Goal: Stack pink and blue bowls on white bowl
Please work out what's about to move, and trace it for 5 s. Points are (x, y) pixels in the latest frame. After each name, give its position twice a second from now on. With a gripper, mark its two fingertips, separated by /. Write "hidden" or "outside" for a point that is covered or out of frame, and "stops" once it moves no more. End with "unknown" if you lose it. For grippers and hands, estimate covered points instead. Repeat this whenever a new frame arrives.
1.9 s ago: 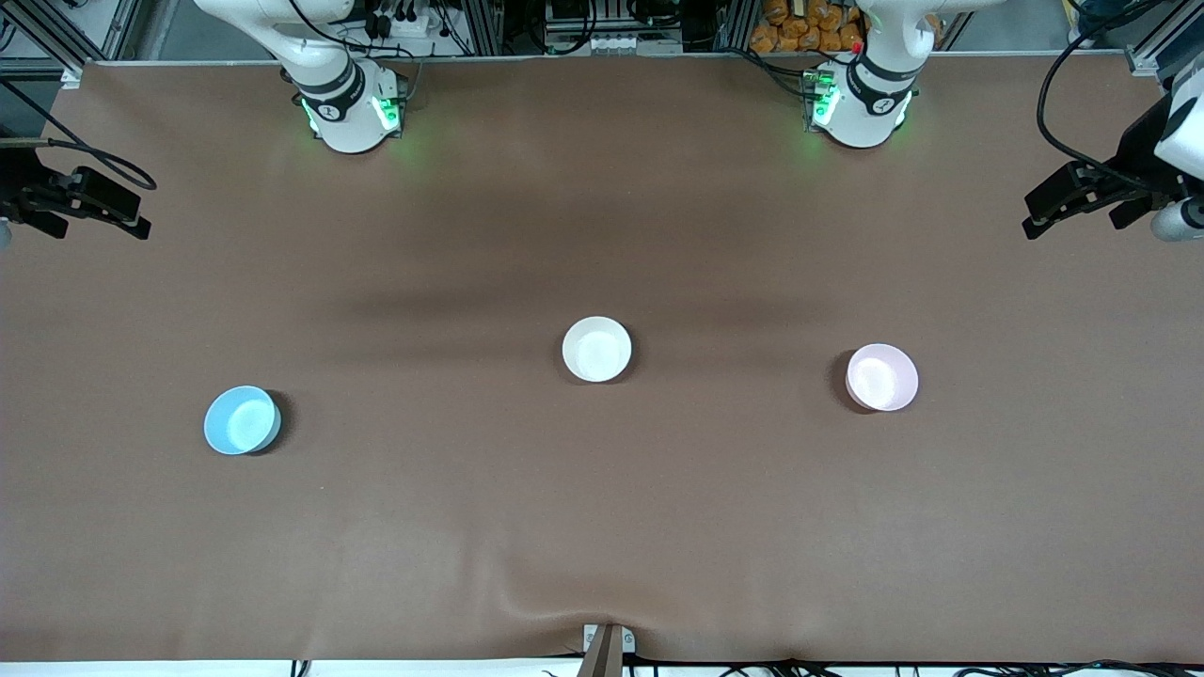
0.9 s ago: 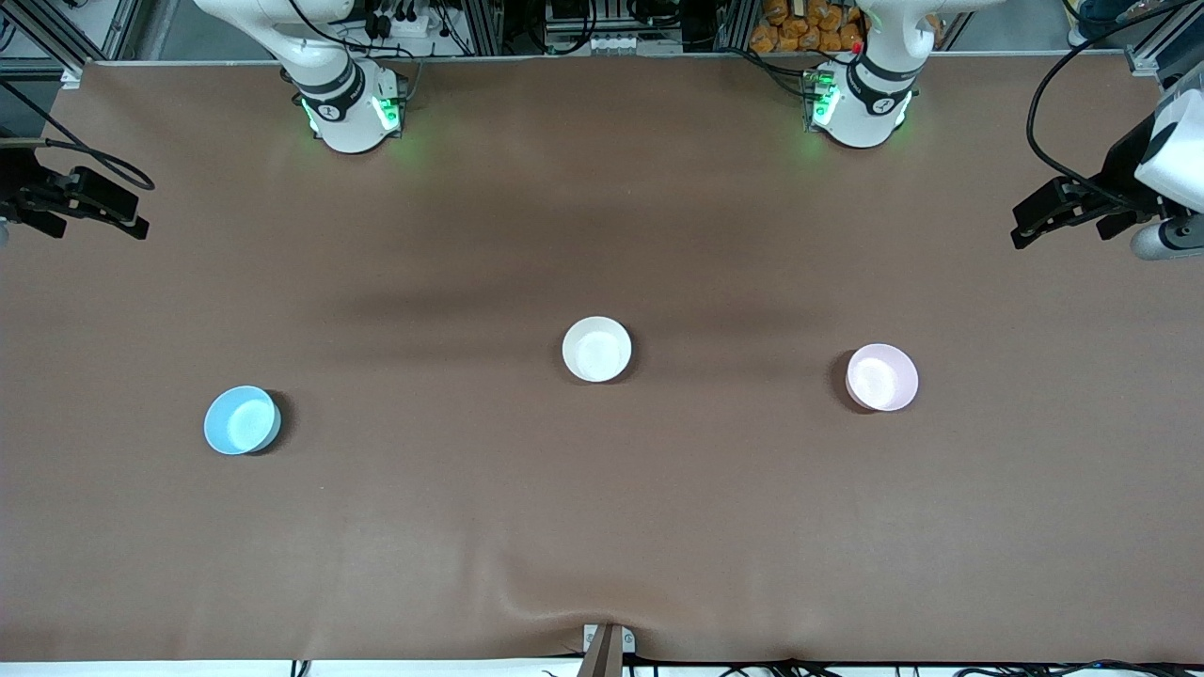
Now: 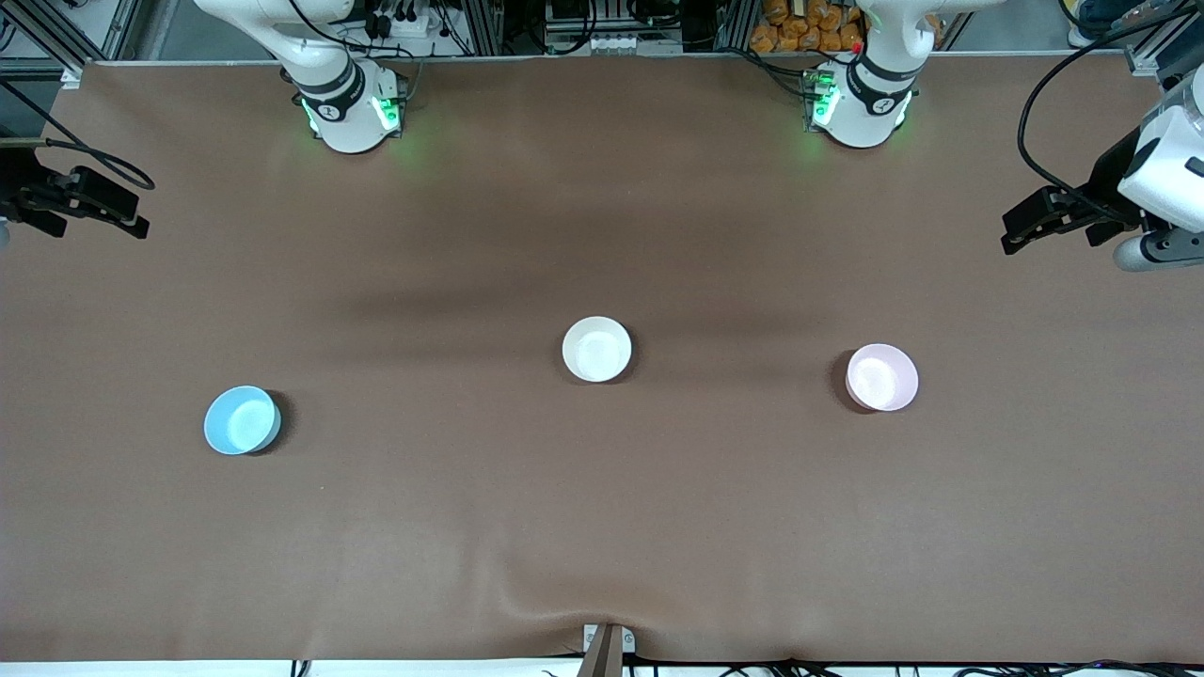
pink bowl: (882, 378) (882, 378) (882, 378) (882, 378) (882, 378) (882, 378) (882, 378) (881, 376) (863, 367) (782, 351) (700, 334)
robot's left gripper: (1008, 248)/(1086, 239) (1003, 247)/(1080, 239) (1000, 250)/(1076, 242) (972, 287)/(1043, 279) (907, 347)/(966, 341) (876, 366)/(928, 361) (893, 374)/(941, 365) (894, 368)/(921, 363) (904, 369)/(906, 368) (852, 357)/(854, 357) (762, 338)/(763, 337)

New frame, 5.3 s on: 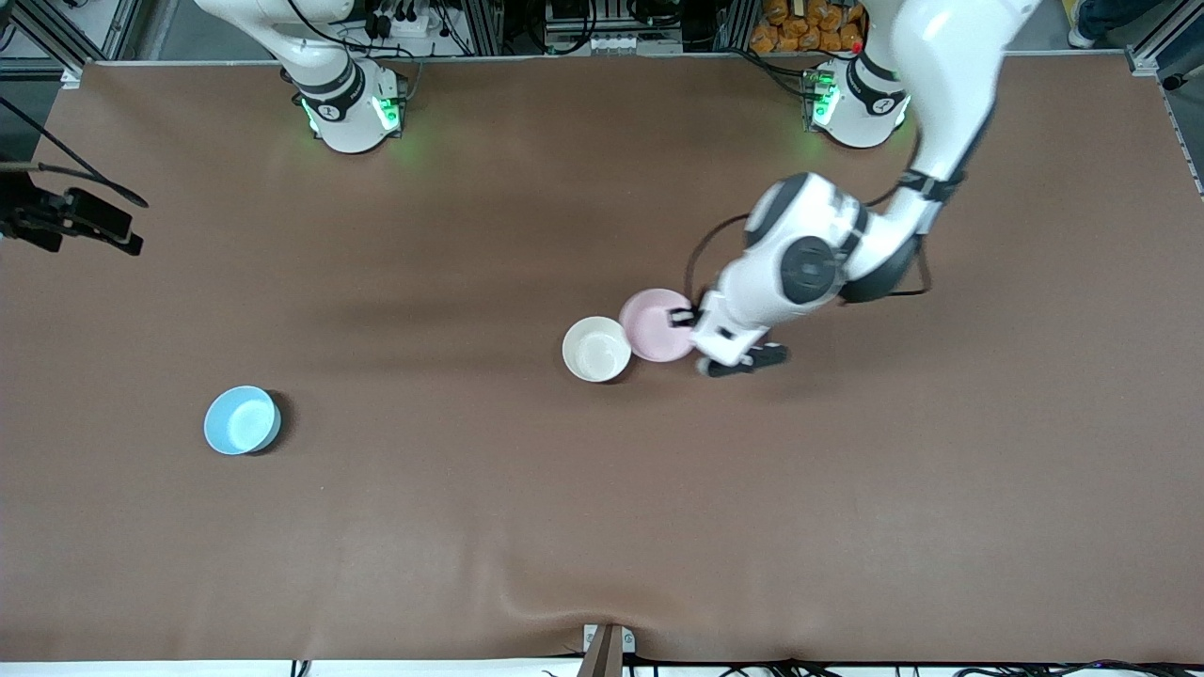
pink bowl: (658, 325) (598, 336) (593, 340) stops
blue bowl: (243, 421) (243, 421) (243, 421) (243, 421) (243, 421) (243, 421) (243, 418) (243, 410) (276, 393) (410, 380) (515, 369)
robot's left gripper: (689, 320)/(691, 320) (623, 328)/(625, 328) (620, 332)/(621, 332) (621, 333)/(623, 333) (605, 345)/(637, 336) (710, 364)/(767, 348) (855, 315)/(922, 301) (945, 272)/(1019, 260) (961, 263)/(1036, 252) (976, 266)/(1050, 253) (988, 266)/(1065, 253)
robot's right gripper: (62, 245)/(136, 248) (90, 277)/(158, 281) (97, 309)/(160, 316) (133, 370)/(185, 381) (163, 410)/(211, 419) (184, 409)/(229, 417) (212, 407)/(231, 411) (215, 406)/(217, 406) (245, 392)/(248, 392) (381, 375)/(383, 375) (492, 358)/(494, 359)

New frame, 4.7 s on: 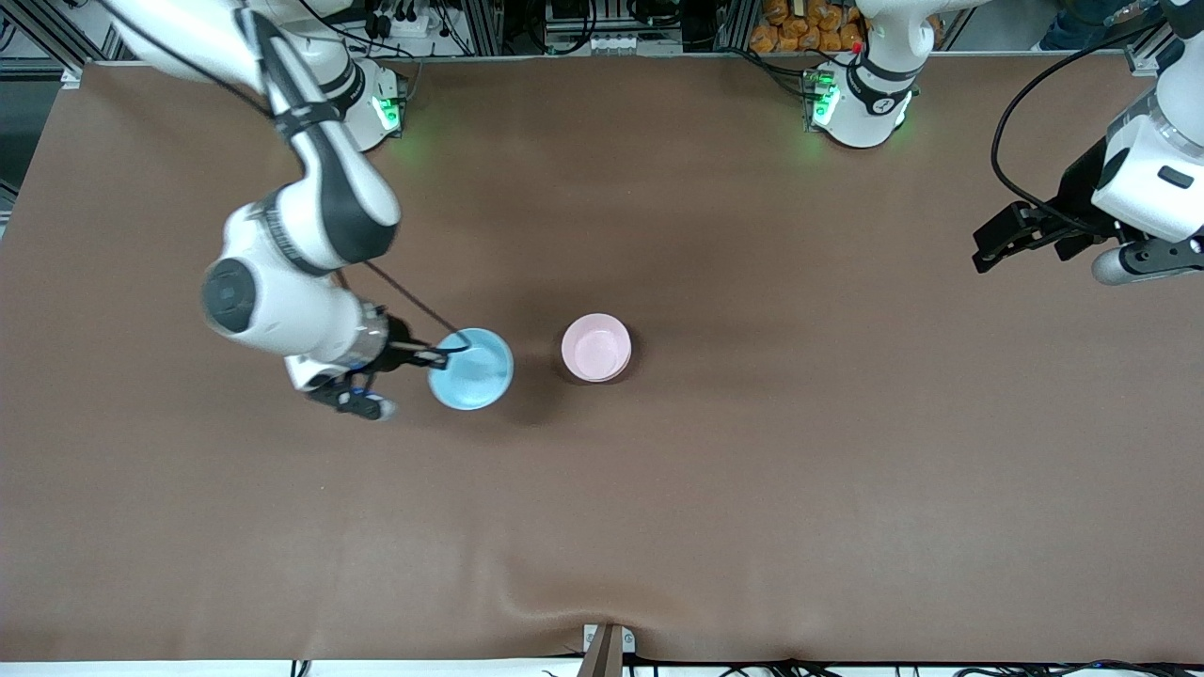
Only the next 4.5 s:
blue bowl: (470, 369) (550, 366) (589, 344) stops
robot's left gripper: (981, 266)/(1056, 253) (994, 261)/(1072, 247) (990, 250)/(1069, 236) stops
robot's right gripper: (442, 361)/(445, 362) (523, 355)/(525, 356) (562, 330)/(564, 331) (569, 323)/(570, 324) (570, 323)/(572, 324) (560, 323)/(586, 338) (458, 347)/(505, 364) (306, 356)/(361, 365) (181, 314)/(242, 315) (84, 252)/(156, 251)

